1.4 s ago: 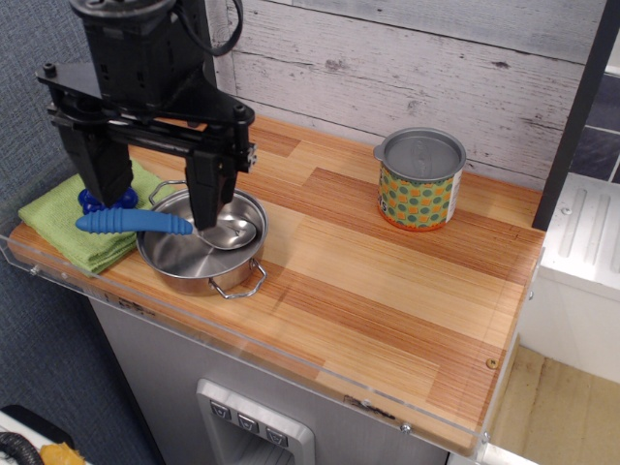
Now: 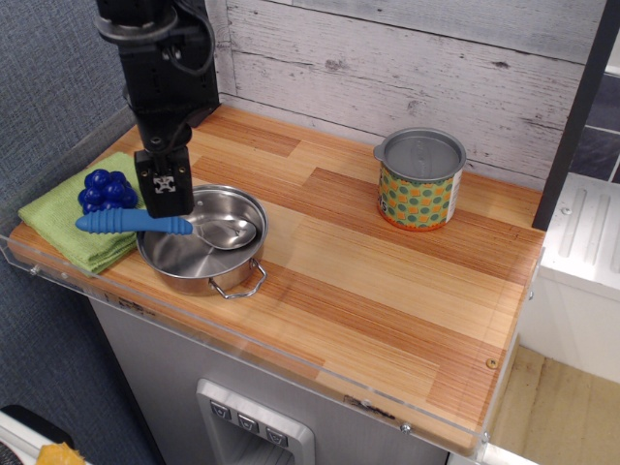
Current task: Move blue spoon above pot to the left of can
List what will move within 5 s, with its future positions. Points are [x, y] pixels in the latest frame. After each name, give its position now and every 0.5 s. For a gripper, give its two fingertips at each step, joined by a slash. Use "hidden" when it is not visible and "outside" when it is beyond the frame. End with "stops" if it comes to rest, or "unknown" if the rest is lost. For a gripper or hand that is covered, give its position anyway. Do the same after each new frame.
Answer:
blue-handled spoon: [167, 228] [167, 228] [167, 228] [167, 228] [165, 230] [162, 233] [158, 219] [162, 184] [193, 138] [218, 126] [235, 137]
black robot gripper: [171, 213]/[176, 163] [175, 224]/[188, 172] [177, 235]/[190, 184] [179, 252]/[191, 202] [183, 261]/[192, 227] [185, 260]/[190, 247] [183, 245]/[188, 234] [187, 210]/[193, 201] [212, 164]/[219, 155] [232, 151]/[238, 142] [244, 160]/[251, 151]

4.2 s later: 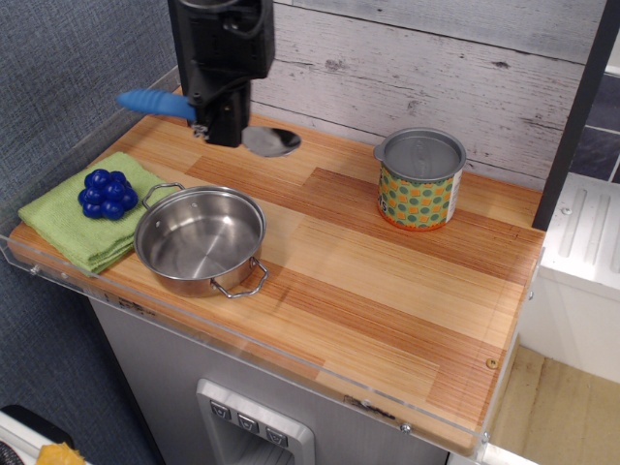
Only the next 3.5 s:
blue-handled spoon: [208, 119] [225, 130] [241, 142] [251, 154] stops
black robot gripper: [224, 145]/[231, 137] [237, 155]/[243, 146] [250, 164]/[256, 155] [254, 171]/[266, 154] [244, 166]/[268, 132] [234, 135]/[248, 101] [252, 118]/[242, 82] [297, 153]/[258, 116]

